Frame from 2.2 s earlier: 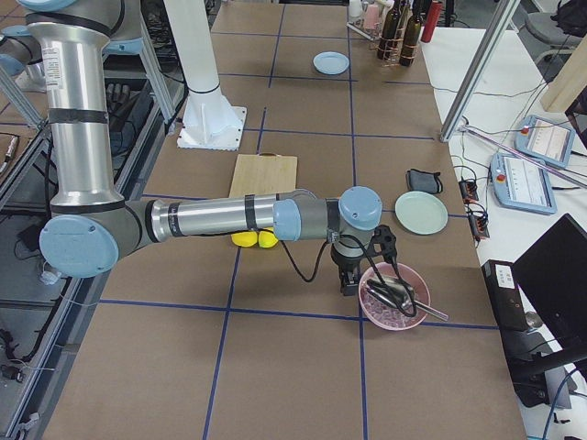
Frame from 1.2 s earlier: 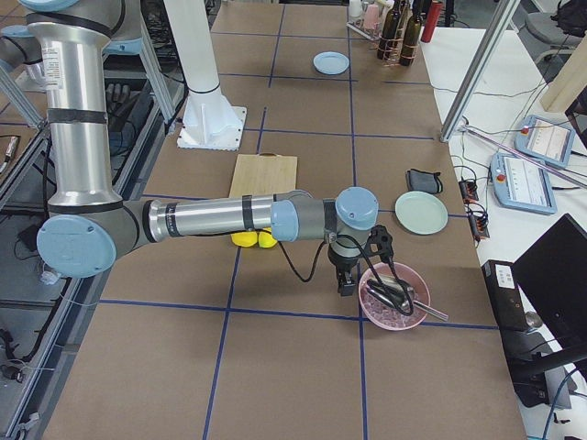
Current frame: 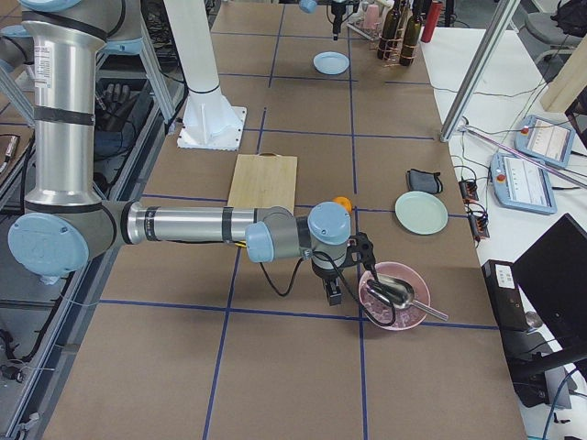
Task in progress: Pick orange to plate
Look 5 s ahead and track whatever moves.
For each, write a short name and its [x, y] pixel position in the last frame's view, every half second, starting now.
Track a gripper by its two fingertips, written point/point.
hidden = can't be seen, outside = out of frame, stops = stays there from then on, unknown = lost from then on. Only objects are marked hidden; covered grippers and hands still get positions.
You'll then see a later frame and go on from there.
light blue plate: [331, 63] [331, 63] [331, 63] [331, 63] [330, 63] [328, 67] [325, 80] [323, 94] [315, 121] [315, 126] [315, 130]
robot's left gripper: [338, 36]/[335, 44] [336, 46]/[333, 53] [333, 49]/[331, 55] [333, 50]/[330, 56] [331, 53]/[328, 58] [329, 56]/[329, 57] [329, 58]/[328, 58] [321, 88]/[321, 88] [313, 111]/[313, 111] [314, 115]/[314, 116] [316, 110]/[316, 113]
robot's right gripper: [323, 268]/[331, 298] [322, 266]/[331, 296] [322, 264]/[331, 294] [322, 263]/[331, 293] [322, 262]/[331, 292] [323, 261]/[331, 291] [325, 249]/[332, 279] [329, 231]/[333, 260] [329, 224]/[332, 252] [333, 207]/[333, 233] [335, 188]/[334, 211]

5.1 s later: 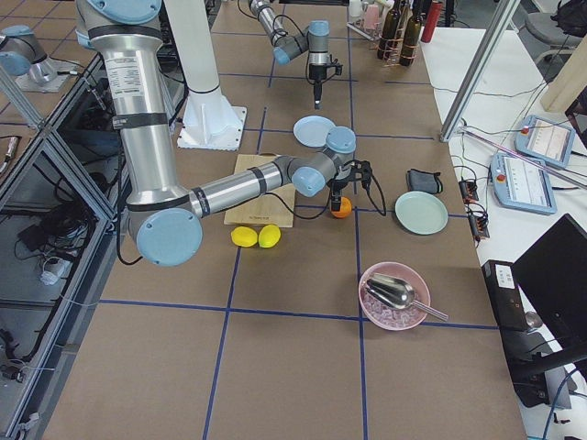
orange fruit: [341, 207] [341, 207] [341, 207] [341, 207] [338, 191] [330, 156] [323, 125] [319, 127] stops
robot's left gripper: [316, 106]/[316, 111] [317, 102]/[317, 107] [318, 101]/[318, 106] [320, 93]/[320, 98] [326, 73]/[324, 77] [335, 44]/[330, 49] [337, 30]/[332, 36] stops
robot's right gripper: [334, 188]/[334, 210] [338, 193]/[339, 214] [340, 196]/[340, 215] [340, 201]/[340, 216] [343, 175]/[342, 191] [332, 130]/[328, 145] [321, 118]/[318, 132] [317, 122]/[313, 136] [317, 123]/[314, 136] [319, 119]/[315, 135] [326, 118]/[321, 137]

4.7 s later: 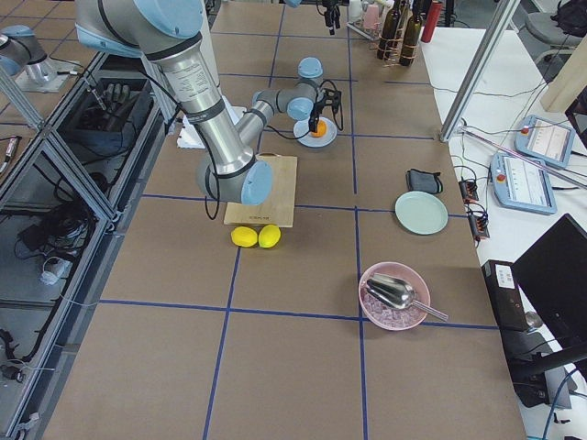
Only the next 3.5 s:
robot's left gripper: [337, 29]/[331, 35] [334, 22]/[327, 28] [334, 9]/[327, 16] outside outside outside/[327, 1] outside outside
robot's right gripper: [319, 115]/[315, 133] [334, 131]/[330, 153] [340, 191]/[343, 216] [329, 242]/[337, 270] [317, 255]/[326, 285] [320, 251]/[329, 280] stops

